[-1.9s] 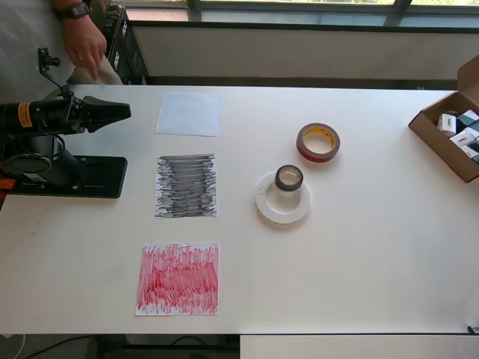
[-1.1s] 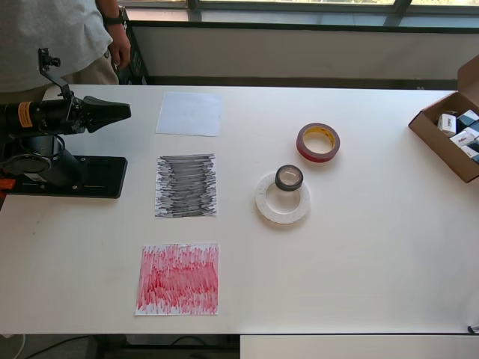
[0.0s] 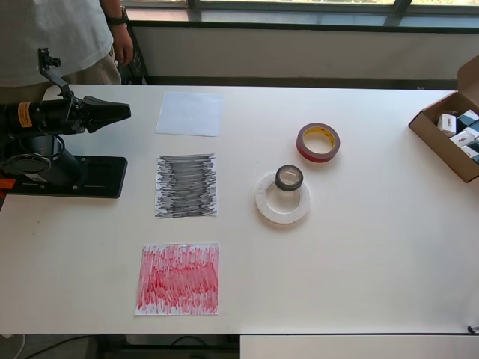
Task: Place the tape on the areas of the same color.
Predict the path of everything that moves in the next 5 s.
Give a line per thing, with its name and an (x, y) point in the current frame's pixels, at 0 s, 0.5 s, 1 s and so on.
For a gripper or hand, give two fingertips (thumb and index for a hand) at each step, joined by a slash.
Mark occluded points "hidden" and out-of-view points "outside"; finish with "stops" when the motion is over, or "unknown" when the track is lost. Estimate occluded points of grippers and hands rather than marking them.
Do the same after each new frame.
hand on the left: outside outside outside outside outside outside (37, 93)/(39, 101) (92, 82)/(62, 105) (87, 85)/(63, 106) (82, 88)/(62, 107) (82, 89)/(62, 107)
hand on the right: (120, 61)/(124, 65) (127, 59)/(132, 64) (129, 59)/(135, 64) (128, 53)/(134, 58) (127, 48)/(132, 53) (126, 42)/(130, 47) (174, 44)/(180, 49) (209, 24)/(215, 29) (213, 29)/(217, 33) (216, 34)/(219, 37) (216, 33)/(219, 37)
robot's right gripper: (129, 110)/(129, 110) (129, 110)/(129, 110) (126, 100)/(126, 100) (146, 21)/(146, 21) outside (279, 40)/(279, 40) (266, 115)/(266, 115) (276, 152)/(276, 152) (296, 171)/(293, 177) (293, 178)/(289, 186) (286, 179)/(283, 188)

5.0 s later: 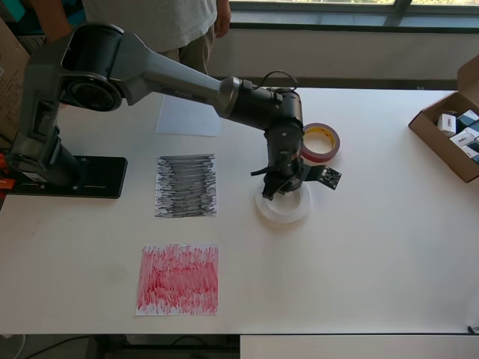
black tape roll: (289, 178) (289, 178) (289, 176) (266, 176) (238, 176) (205, 177) (178, 180) (180, 185) (182, 187) (183, 189) (187, 191)
hand on the left: (82, 89)/(62, 107) (82, 89)/(62, 107) (82, 89)/(62, 107) (83, 88)/(62, 106) (84, 86)/(63, 106) (85, 85)/(62, 105) (103, 91)/(88, 106) (157, 97)/(154, 109) (162, 122)/(161, 135) (166, 148)/(169, 160) (181, 168)/(184, 181)
hand on the right: (216, 33)/(219, 37) (218, 32)/(221, 37) (217, 32)/(220, 37) (218, 31)/(221, 36) (219, 31)/(222, 35) (220, 29)/(224, 34) (221, 28)/(224, 32) (220, 23)/(222, 28) outside outside outside
robot's right gripper: (286, 179)/(283, 188) (286, 180)/(283, 187) (284, 185)/(283, 188) (285, 178)/(284, 181) (269, 165)/(269, 168) (207, 185)/(208, 188) (181, 186)/(182, 188) (181, 190)/(182, 192) (186, 189)/(187, 193) (188, 184)/(190, 193) (236, 135)/(237, 147)

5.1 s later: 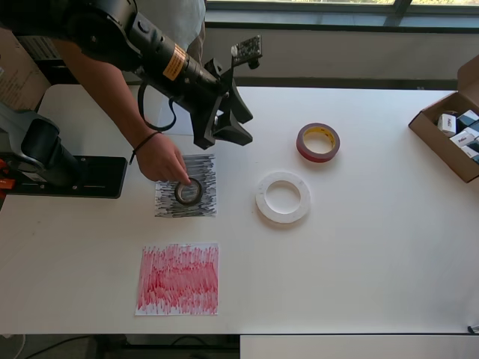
black tape roll: (189, 191) (185, 278) stops
white tape roll: (283, 197) (283, 197) (283, 197) (283, 197) (283, 197) (282, 197) (280, 196) (276, 183) (262, 125) (228, 95) (203, 102)
hand on the left: (186, 172)/(189, 184) (187, 254)/(186, 271) (151, 90)/(153, 102) (122, 97)/(98, 118) (121, 97)/(98, 118) (121, 97)/(98, 118) (119, 97)/(98, 117) (109, 96)/(91, 115) (64, 96)/(54, 108) (47, 93)/(42, 99) (58, 87)/(42, 97)
hand on the right: outside outside (210, 15)/(211, 19) (222, 33)/(224, 38) (223, 29)/(226, 34) (219, 28)/(223, 32) (208, 22)/(211, 26) (193, 18)/(197, 22) (168, 20)/(173, 25) outside (183, 15)/(188, 20)
robot's right gripper: (248, 120)/(248, 133) (294, 116)/(293, 129) (295, 153)/(294, 164) (291, 161)/(290, 172) (286, 165)/(285, 175) (284, 168)/(283, 178) (283, 171)/(282, 177) (285, 166)/(284, 171) (267, 101)/(269, 106) (211, 76)/(215, 79) (186, 92)/(190, 95)

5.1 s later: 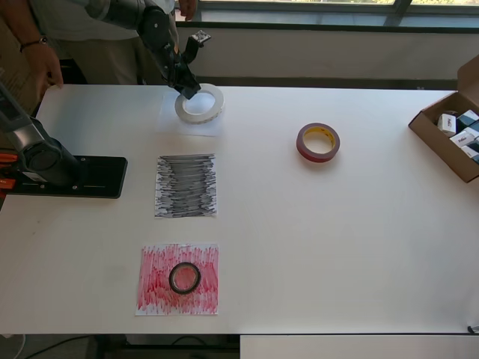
white tape roll: (199, 104) (195, 108) (191, 110) stops
hand on the left: (61, 86)/(42, 96) (76, 81)/(51, 102) (85, 78)/(55, 98) (88, 77)/(56, 97) (91, 76)/(57, 96) (92, 76)/(56, 96) (92, 76)/(56, 96) (90, 74)/(60, 93) (89, 75)/(64, 90) (89, 76)/(62, 92) (89, 76)/(57, 95)
hand on the right: (183, 15)/(188, 20) (205, 18)/(209, 23) (206, 22)/(211, 27) (208, 23)/(212, 28) (210, 23)/(214, 28) (212, 22)/(217, 27) (209, 18)/(213, 23) (207, 18)/(211, 23) (207, 18)/(211, 23) (209, 20)/(213, 25) (208, 22)/(212, 27)
robot's right gripper: (186, 92)/(190, 94) (181, 97)/(185, 99) (175, 98)/(179, 101) (175, 98)/(180, 101) (175, 91)/(183, 96) (188, 75)/(196, 82) (210, 104)/(215, 114) (204, 158)/(206, 171) (196, 183)/(194, 198) (176, 213)/(172, 228) (197, 246)/(193, 262)

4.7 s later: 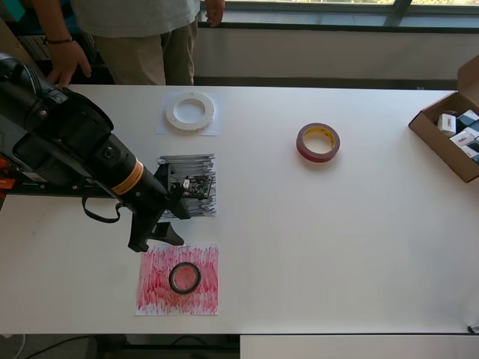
black tape roll: (185, 278) (185, 278) (185, 278) (185, 278) (185, 278) (185, 278) (184, 278) (198, 286) (231, 236) (230, 179) (207, 159)
hand on the left: (89, 76)/(59, 93) (88, 76)/(56, 96) (88, 76)/(56, 96) (88, 75)/(57, 96) (89, 75)/(57, 96) (97, 69)/(78, 86) (106, 61)/(104, 74) (96, 61)/(97, 73) outside (22, 94)/(17, 99) (22, 99)/(17, 105)
hand on the right: (209, 22)/(213, 27) (207, 22)/(211, 27) (206, 22)/(210, 26) (207, 22)/(211, 27) (207, 22)/(212, 26) (206, 20)/(210, 25) (204, 18)/(208, 23) (196, 17)/(200, 23) (170, 21)/(175, 26) (138, 26)/(145, 32) (128, 32)/(136, 39)
robot's right gripper: (187, 220)/(183, 236) (198, 255)/(193, 272) (193, 254)/(189, 270) (192, 255)/(189, 270) (193, 252)/(190, 267) (191, 255)/(188, 270) (190, 259)/(189, 265) (200, 267)/(199, 271) (239, 222)/(239, 225) (226, 161)/(227, 164) (202, 137)/(204, 139)

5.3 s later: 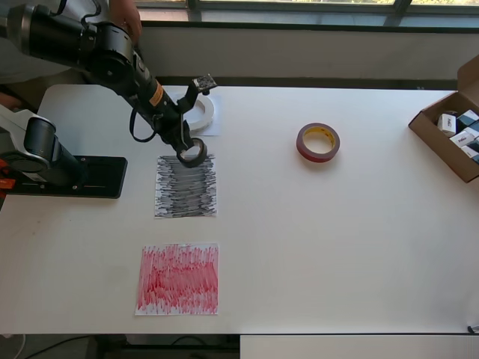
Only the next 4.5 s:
black tape roll: (192, 153) (186, 162) (191, 169) (191, 175) (190, 180) (192, 177) (190, 182) stops
hand on the left: (22, 103)/(16, 109) (27, 104)/(21, 111) (33, 103)/(27, 111) (32, 103)/(27, 111) (31, 103)/(25, 111) (25, 104)/(20, 111) (24, 103)/(19, 110) outside outside outside
hand on the right: (125, 37)/(134, 44) (121, 28)/(129, 34) (121, 29)/(129, 35) (121, 31)/(128, 36) (121, 32)/(127, 38) (121, 34)/(129, 41) (121, 34)/(128, 40) stops
robot's right gripper: (188, 140)/(189, 142) (183, 149)/(184, 152) (190, 157)/(191, 159) (188, 164)/(189, 166) (187, 167)/(188, 169) (189, 165)/(190, 167) (185, 167)/(188, 171) (191, 157)/(195, 163) (209, 130)/(212, 136) (260, 114)/(263, 122)

